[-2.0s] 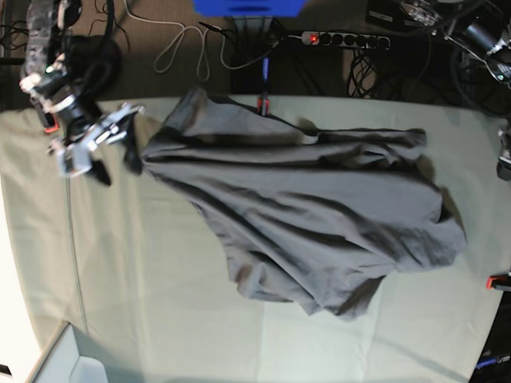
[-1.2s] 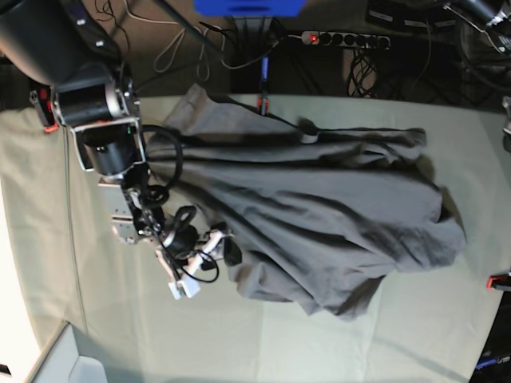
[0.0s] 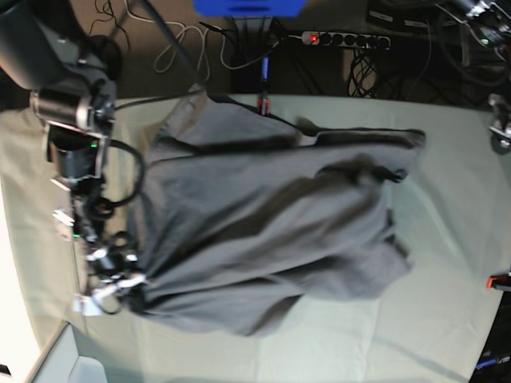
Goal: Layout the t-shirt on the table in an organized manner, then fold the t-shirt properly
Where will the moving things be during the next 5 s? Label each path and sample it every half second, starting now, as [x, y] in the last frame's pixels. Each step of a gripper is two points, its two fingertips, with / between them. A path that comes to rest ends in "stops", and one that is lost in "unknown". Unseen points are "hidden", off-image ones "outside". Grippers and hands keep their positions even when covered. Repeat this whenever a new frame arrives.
grey t-shirt: [260, 214] [196, 226] [192, 226] [190, 227] [233, 248] [249, 258] [249, 259] [250, 259] [253, 260] [288, 245] [320, 225]
robot's left gripper: [508, 126]/[502, 148] [419, 164]/[405, 182] [351, 178]/[335, 195] [346, 202]/[341, 209] [398, 315]/[397, 316] [433, 368]/[420, 381] [418, 244]/[405, 260] [346, 157]/[331, 170] [298, 159]/[286, 166] [430, 175]/[429, 176] [508, 152]/[508, 153]
robot's right gripper: [153, 309]/[151, 308] [47, 289]/[45, 287] [46, 240]/[35, 233] [54, 205]/[41, 201] [69, 185]/[53, 183] [81, 183]/[65, 182] [92, 206]/[76, 205] [115, 208]/[98, 208] [113, 200]/[97, 200] [111, 208]/[95, 208] [175, 171]/[152, 174]

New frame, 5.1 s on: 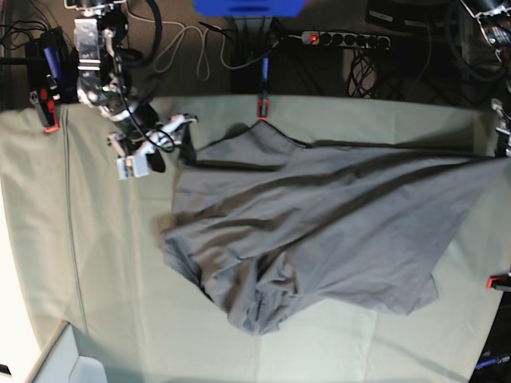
grey t-shirt: [326, 222] [326, 222] [327, 222] [323, 215] [317, 228] [303, 292] [263, 358] [245, 375] [274, 334] [295, 287] [307, 259]
robot's left gripper: [507, 152]/[507, 153] [509, 153]/[508, 154] [509, 156]/[509, 157] outside [493, 165]/[493, 166] [468, 352]/[467, 352] outside outside [424, 262]/[423, 262] [470, 162]/[469, 163] [470, 168]/[469, 169]
robot's right gripper: [190, 163]/[165, 168] [202, 171]/[177, 175] [220, 152]/[198, 157] [191, 153]/[189, 154] [165, 166]/[163, 167] [146, 336]/[144, 336] outside outside [106, 224]/[104, 224] [124, 125]/[122, 125] [148, 194]/[130, 195]

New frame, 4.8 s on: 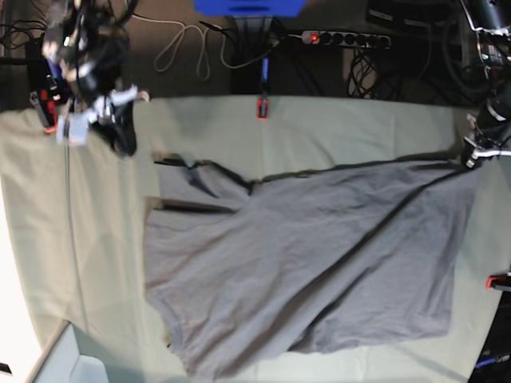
grey t-shirt: [307, 259] [307, 259] [307, 259] [295, 251] [283, 234] [283, 234] [283, 233] [297, 224] [301, 220] [303, 223] [305, 239]
robot's left gripper: [470, 166]/[469, 167] [473, 163]/[467, 174] [473, 165]/[467, 176] [476, 166]/[469, 177] [506, 159]/[501, 171] [469, 129]/[460, 152] [458, 136]/[458, 137] [501, 132]/[501, 133] [509, 141]/[509, 142] outside/[509, 143] outside
robot's right gripper: [132, 151]/[129, 151] [159, 200]/[140, 198] [200, 171]/[181, 171] [162, 152]/[160, 152] [166, 104]/[164, 104] [164, 99]/[162, 100] [164, 96]/[162, 96] [204, 84]/[202, 85] [200, 84]/[198, 85] [195, 83]/[193, 84] [184, 171]/[182, 172]

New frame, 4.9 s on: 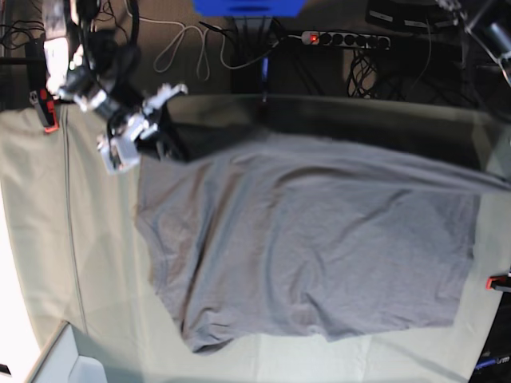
grey t-shirt: [305, 235] [307, 253] [307, 258] [306, 258] [305, 258] [305, 258] [305, 258] [307, 257] [308, 256] [308, 256] [309, 264]
robot's left gripper: outside [503, 232]/[503, 233] [491, 239]/[490, 239] [504, 238]/[495, 252] [495, 189]/[484, 206] [483, 185]/[473, 204] [482, 196]/[477, 205] [481, 198]/[481, 199] [488, 194]/[487, 195] [488, 194]/[487, 195] [506, 215]/[506, 216]
robot's right gripper: [186, 154]/[185, 155] [174, 230]/[173, 231] [168, 260]/[166, 260] [184, 236]/[170, 241] [173, 197]/[152, 206] [180, 160]/[159, 168] [166, 160]/[145, 166] [166, 168]/[145, 175] [166, 178]/[143, 184] [166, 188]/[159, 189] [133, 193]/[131, 194]

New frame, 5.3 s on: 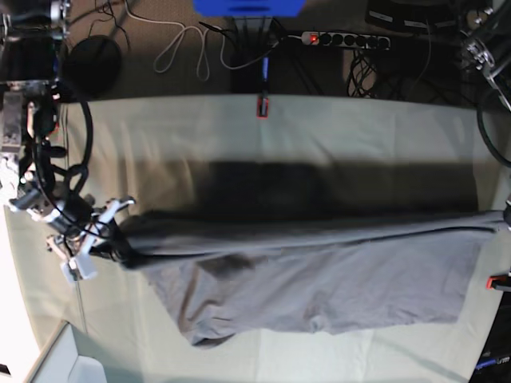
grey t-shirt: [310, 270] [307, 241] [303, 212] [303, 204] [302, 196] stops
robot's left gripper: outside [505, 190]/[505, 191] [482, 142]/[482, 143] [491, 123]/[491, 124] [498, 122]/[493, 136] outside/[509, 142] outside stops
robot's right gripper: [127, 248]/[125, 249] [137, 177]/[136, 178] [130, 129]/[129, 130] [128, 111]/[126, 112] [119, 116]/[98, 125] [159, 185]/[138, 193] [178, 170]/[158, 177] [178, 179]/[159, 186] [173, 180]/[153, 186] [172, 180]/[163, 182] [172, 190]/[170, 191]

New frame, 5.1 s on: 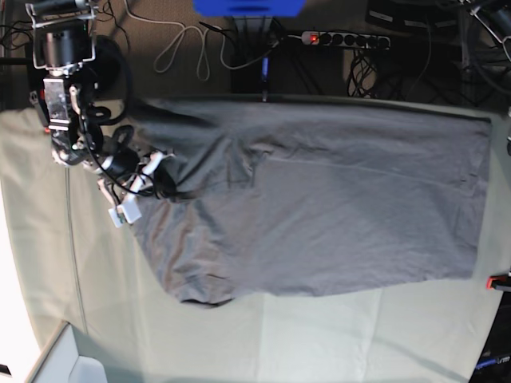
robot's left gripper: outside outside [494, 191]/[479, 211] [478, 181]/[460, 199] [479, 181]/[461, 198] [477, 183]/[469, 190] [481, 179]/[480, 180] [497, 182]/[496, 183] stops
robot's right gripper: [172, 192]/[170, 193] [173, 191]/[160, 195] [156, 194]/[140, 197] [156, 193]/[140, 196] [156, 193]/[140, 196] [156, 192]/[140, 196] [157, 192]/[141, 195] [163, 198]/[147, 202] [170, 194]/[153, 199] [186, 179]/[165, 186] [175, 193]/[174, 194]

